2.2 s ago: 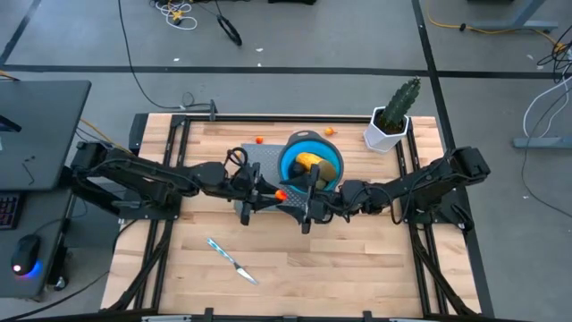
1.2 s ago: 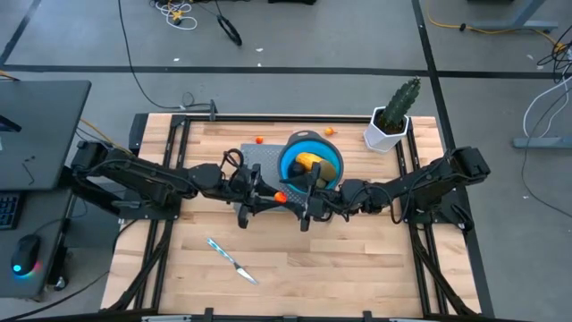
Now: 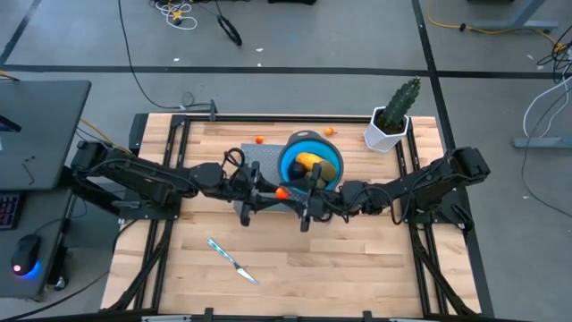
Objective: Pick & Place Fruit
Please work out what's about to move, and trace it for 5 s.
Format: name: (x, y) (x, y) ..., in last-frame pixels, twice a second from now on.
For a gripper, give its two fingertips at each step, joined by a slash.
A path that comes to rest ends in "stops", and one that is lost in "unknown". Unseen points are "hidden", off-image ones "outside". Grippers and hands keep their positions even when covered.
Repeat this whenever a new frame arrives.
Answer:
red cherry tomato: (282, 193) (301, 186) stops
robot's left gripper: (283, 193)/(282, 202) (275, 188)/(274, 199) (270, 181)/(271, 192) (249, 163)/(253, 172) (219, 145)/(227, 152) (227, 161)/(232, 169) (218, 160)/(221, 164) (222, 154)/(222, 154) (230, 163)/(230, 164) (229, 157)/(232, 162) (235, 149)/(239, 161)
robot's right gripper: (277, 196)/(280, 183) (282, 184)/(287, 172) stops

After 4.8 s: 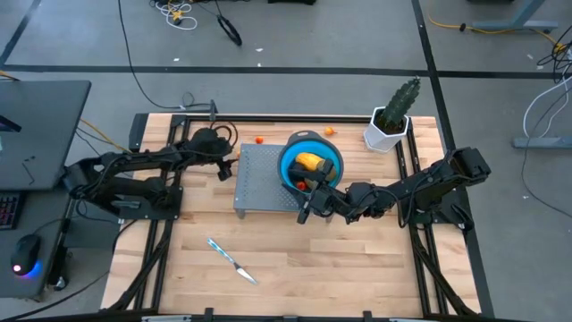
robot's left gripper: (234, 148)/(238, 160) (236, 149)/(240, 161) (239, 151)/(243, 162) (240, 151)/(244, 162) (238, 150)/(242, 161) (237, 155)/(239, 160) (239, 160)/(239, 161) (235, 158)/(236, 162) (240, 146)/(245, 158) stops

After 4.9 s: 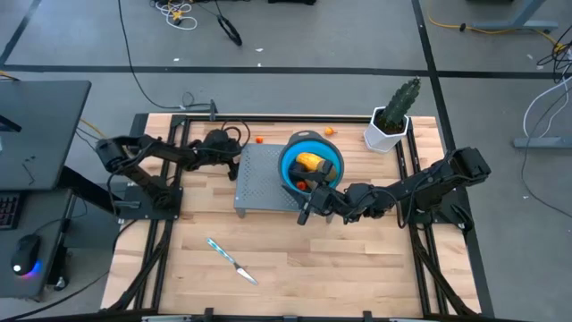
yellow cherry tomato: hidden hidden hidden hidden hidden (222, 131) (217, 128) (231, 147) (265, 158) (278, 165) (288, 170)
robot's left gripper: (242, 148)/(247, 162) (239, 146)/(245, 159) (240, 151)/(244, 160) (240, 154)/(243, 161) (237, 152)/(240, 158) (223, 138)/(227, 144) (219, 124)/(223, 130) (236, 142)/(237, 150) (270, 154)/(271, 163) (295, 155)/(297, 165) (285, 146)/(290, 163)
robot's right gripper: (282, 185)/(288, 172) (282, 186)/(288, 173) (282, 186)/(288, 173) (282, 186)/(288, 173) (282, 186)/(288, 173) (282, 186)/(288, 173) (282, 186)/(288, 174) (284, 193)/(290, 180) (291, 191)/(299, 179) (300, 197)/(308, 185) (300, 197)/(308, 185)

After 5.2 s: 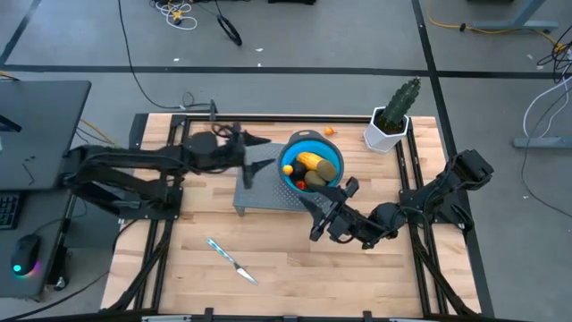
robot's left gripper: (271, 141)/(275, 159) (241, 149)/(243, 163) (231, 147)/(234, 161) (219, 146)/(222, 160) (221, 145)/(225, 159) stops
robot's right gripper: (300, 197)/(308, 185) (313, 152)/(325, 145) (322, 96)/(337, 90) (302, 87)/(312, 79) (313, 102)/(321, 96) (323, 117)/(330, 112) (325, 132)/(331, 126) (322, 134)/(329, 128) (321, 140)/(329, 134) (323, 134)/(331, 128) (323, 135)/(331, 129)

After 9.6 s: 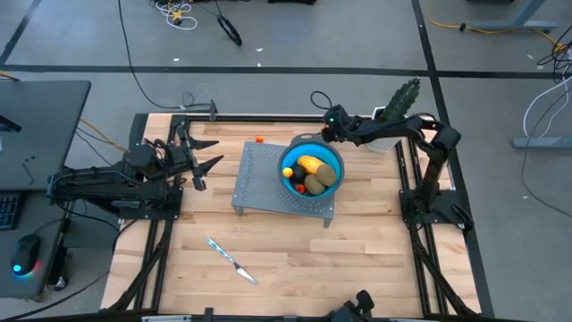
orange-yellow cherry tomato: (325, 130) (325, 130) (325, 130) hidden hidden hidden hidden hidden hidden (309, 119) (297, 161)
robot's right gripper: (324, 133)/(327, 132) (324, 121)/(327, 119) (321, 135)/(325, 133) (319, 131)/(329, 128) (320, 129)/(331, 127) (315, 131)/(326, 127) (318, 133)/(327, 130) (316, 132)/(321, 131) (312, 118)/(317, 116) (304, 118)/(308, 113) (294, 169)/(295, 162)

